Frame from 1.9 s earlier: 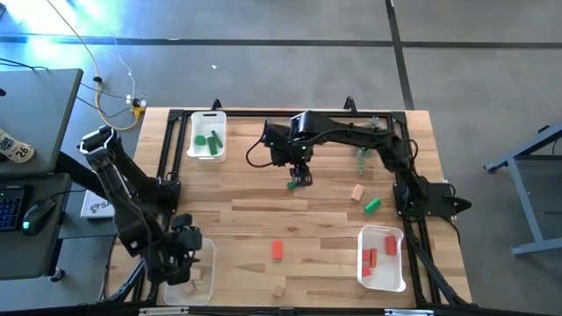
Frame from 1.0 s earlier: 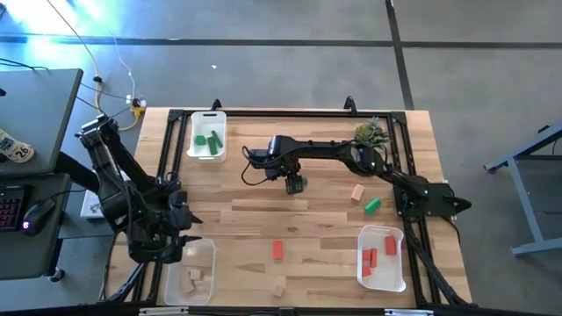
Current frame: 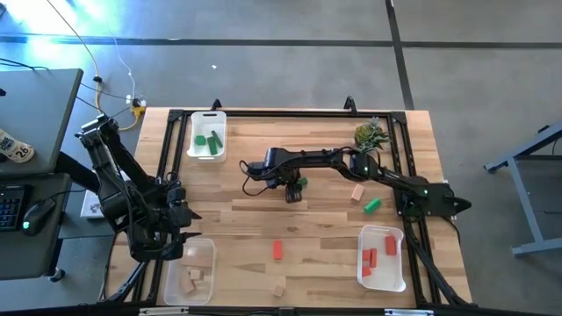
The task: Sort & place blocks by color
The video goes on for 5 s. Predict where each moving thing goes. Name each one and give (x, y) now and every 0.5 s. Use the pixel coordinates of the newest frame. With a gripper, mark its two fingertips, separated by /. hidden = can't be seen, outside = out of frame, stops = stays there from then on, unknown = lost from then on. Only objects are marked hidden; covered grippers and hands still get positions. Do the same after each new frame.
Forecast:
dark green block: (297, 183) (296, 186) hidden hidden hidden hidden hidden (248, 187) (246, 186) (245, 185) (241, 178)
robot's left gripper: (202, 219)/(202, 233) (202, 220)/(202, 233) (206, 214)/(206, 227) (213, 200)/(215, 213) (224, 182)/(228, 195) (234, 178)/(238, 191) (245, 178)/(247, 192) (248, 178)/(251, 193) (249, 178)/(251, 192) (250, 181)/(251, 187) (249, 181)/(249, 187)
robot's right gripper: (299, 186)/(298, 177) (297, 190)/(297, 187) (288, 197)/(288, 193) (271, 198)/(270, 193) (260, 200)/(259, 195) (257, 191)/(257, 186) (254, 185)/(254, 180) (251, 190)/(250, 185) stops

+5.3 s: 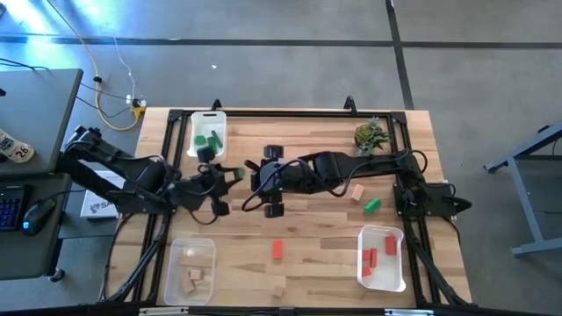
dark green block: (239, 175) (215, 141) hidden hidden hidden hidden hidden hidden hidden hidden hidden
robot's left gripper: (241, 170)/(242, 175) (226, 143)/(228, 147) (212, 136)/(215, 139) (205, 137)/(209, 140) (204, 136)/(211, 142) (209, 141)/(215, 147) (217, 159)/(221, 166) stops
robot's right gripper: (253, 188)/(253, 174) (258, 188)/(257, 173) (265, 189)/(266, 175) (281, 189)/(284, 176) (294, 191)/(298, 178) (293, 188)/(298, 176) (315, 189)/(321, 178) (342, 180)/(353, 174) (361, 185)/(373, 184) (356, 188)/(367, 189) (352, 191)/(362, 193)

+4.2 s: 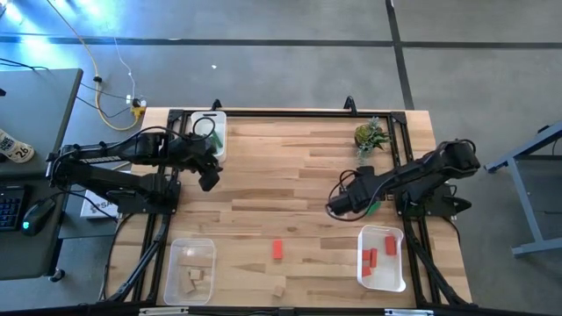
plain wooden block: hidden hidden hidden hidden hidden hidden (290, 183) (282, 181) (280, 178) (280, 174) (280, 173)
robot's left gripper: (219, 162)/(222, 169) (219, 162)/(223, 169) (219, 160)/(223, 168) (219, 160)/(223, 167) (219, 160)/(223, 167) (224, 159)/(227, 167) (230, 162)/(234, 170) (246, 167)/(246, 179) (263, 164)/(263, 175) (278, 164)/(278, 176) (282, 163)/(282, 175)
robot's right gripper: (363, 189)/(374, 189) (354, 189)/(364, 191) (352, 192)/(362, 194) (350, 192)/(360, 194) (349, 194)/(354, 194) (307, 189)/(310, 187) (288, 191)/(290, 187) (280, 191)/(280, 187) (278, 181)/(278, 176) stops

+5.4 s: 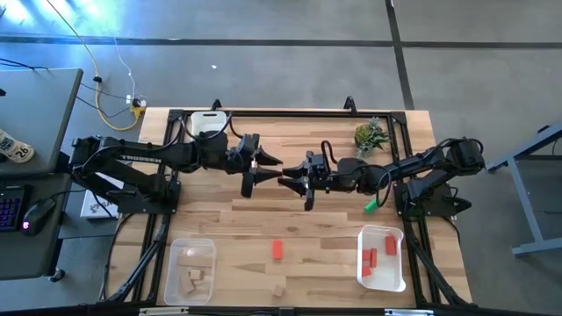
plain wooden block: (280, 173) (279, 172) (261, 191) (243, 209) (229, 224) hidden hidden hidden hidden hidden hidden
robot's left gripper: (283, 163)/(282, 172) (282, 168)/(281, 173) (273, 182)/(273, 187) (254, 202)/(254, 208) (232, 219)/(232, 226) (204, 237)/(204, 244) (196, 247)/(196, 254) (193, 247)/(194, 259) (200, 251)/(201, 262) (222, 253)/(223, 265) (228, 247)/(228, 259)
robot's right gripper: (278, 180)/(279, 175) (278, 181)/(279, 172) (280, 189)/(283, 180) (290, 198)/(295, 190) (295, 203)/(301, 196) (296, 206)/(302, 199) (300, 220)/(305, 212) (306, 223)/(311, 215) (309, 224)/(314, 215) (327, 215)/(330, 203) (355, 210)/(353, 196)

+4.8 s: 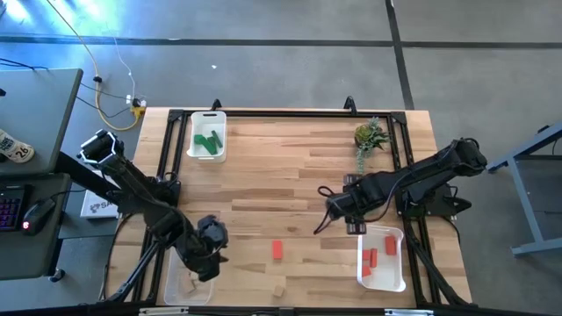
green cylinder block: hidden hidden hidden hidden (374, 206) (375, 206) (375, 205) (373, 203) (371, 202) hidden (294, 219)
robot's left gripper: (227, 248)/(228, 260) (228, 247)/(228, 259) (228, 247)/(229, 259) (229, 245)/(230, 257) (229, 245)/(229, 257) (231, 243)/(231, 255) (232, 241)/(232, 253) (232, 241)/(232, 253) (239, 233)/(241, 244) (258, 229)/(259, 241) (269, 221)/(270, 235)
robot's right gripper: (347, 214)/(346, 201) (368, 208)/(363, 196) (377, 212)/(372, 200) (372, 212)/(367, 201) (374, 214)/(369, 203) (375, 211)/(373, 206) (373, 210)/(371, 205) (377, 208)/(375, 202) (364, 201)/(364, 195) (330, 202)/(330, 196) (303, 218)/(303, 211)

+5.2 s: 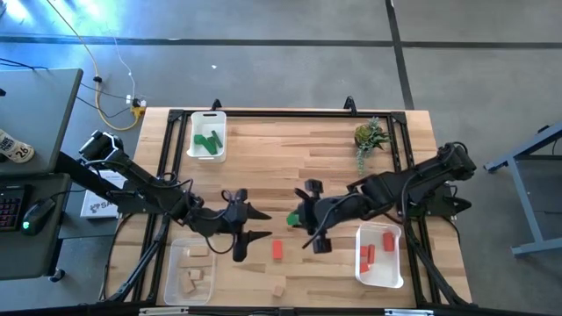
green cylinder block: (294, 219) (286, 222) (281, 221) (278, 217) (275, 211) (275, 211) (273, 209) (262, 184) hidden hidden hidden
robot's left gripper: (272, 219)/(272, 233) (275, 217)/(275, 231) (277, 214)/(277, 228) (278, 212)/(278, 227) (281, 205)/(281, 218) (281, 207)/(281, 215) (279, 208)/(279, 216) (262, 183)/(265, 190) (242, 156)/(246, 161) (217, 143)/(222, 147) (209, 141)/(215, 144)
robot's right gripper: (293, 225)/(292, 218) (283, 230)/(282, 222) (281, 226)/(281, 218) (277, 223)/(277, 215) (274, 218)/(275, 210) (274, 218)/(274, 210) (274, 219)/(275, 203) (276, 220)/(277, 203) (280, 222)/(280, 206) stops

